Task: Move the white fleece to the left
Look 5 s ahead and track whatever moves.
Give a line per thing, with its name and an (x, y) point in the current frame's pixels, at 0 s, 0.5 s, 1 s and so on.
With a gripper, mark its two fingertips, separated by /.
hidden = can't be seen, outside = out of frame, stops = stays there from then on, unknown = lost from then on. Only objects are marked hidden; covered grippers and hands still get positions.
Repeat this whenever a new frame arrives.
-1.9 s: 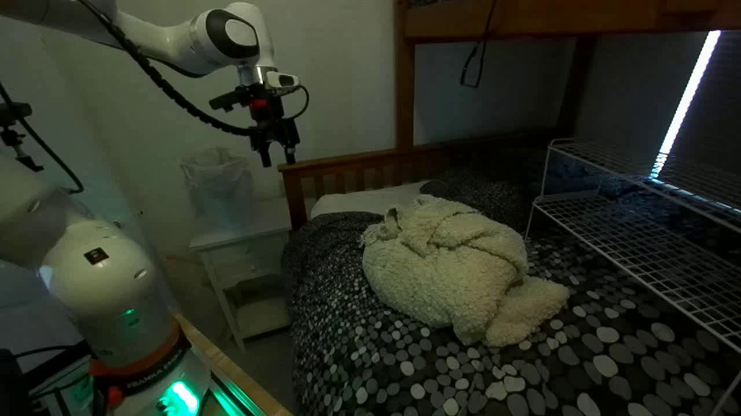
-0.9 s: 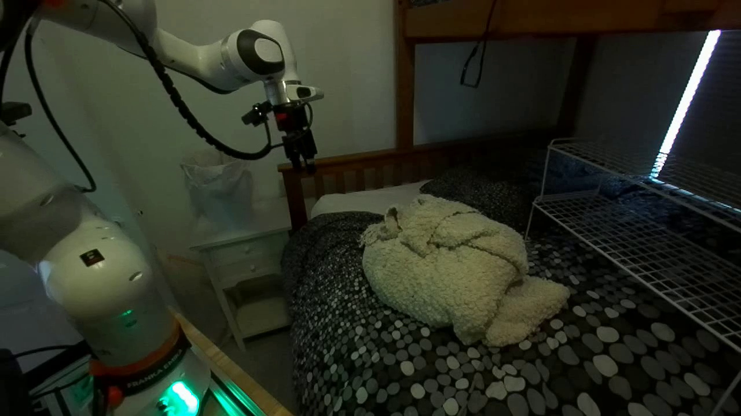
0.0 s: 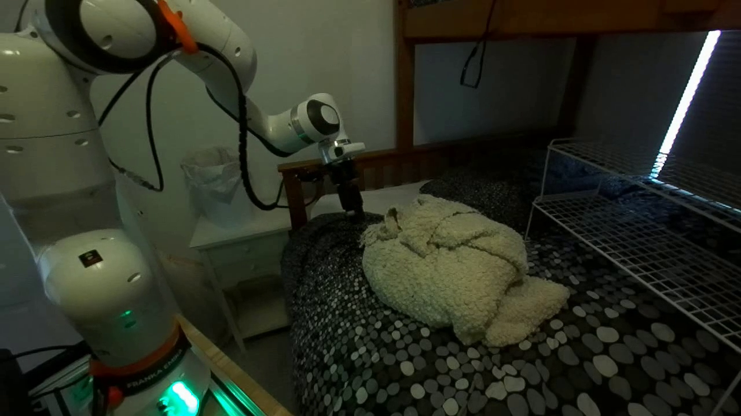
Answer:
white fleece: (455, 270) (455, 270) (455, 270) (457, 272) (456, 274) (458, 273) (460, 268) (456, 249) (444, 229) (442, 228) (420, 216)
gripper: (358, 224)/(363, 220) (364, 228)/(370, 224) (376, 233)/(385, 225) (392, 243)/(401, 234) (388, 256)/(399, 253) (397, 260)/(403, 258) (399, 253)/(400, 252) (403, 201)/(403, 201) (392, 175)/(392, 175) (393, 175)/(393, 175) (377, 158)/(377, 158)

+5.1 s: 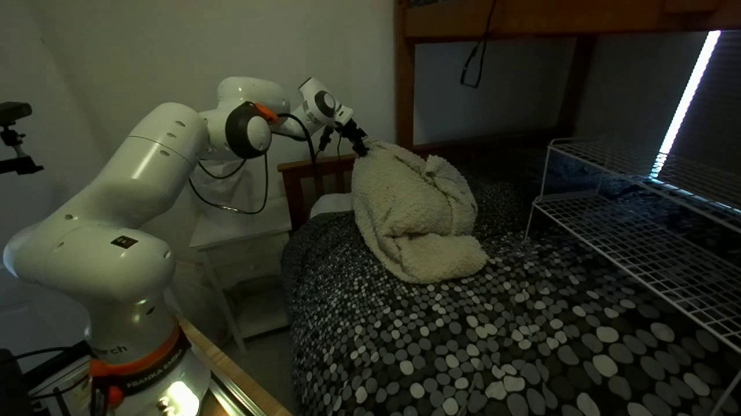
white fleece: (415, 213) (401, 204) (391, 193) (382, 181) (380, 186) (381, 196) (382, 204) stops
gripper: (371, 153)/(371, 153) (358, 134)/(358, 134) (349, 114)/(349, 114) (339, 93)/(339, 93) (341, 100)/(341, 100) (349, 127)/(349, 127) (366, 151)/(366, 151) (379, 163)/(379, 159) (353, 151)/(353, 144) (355, 135)/(346, 133) (363, 134)/(350, 133)

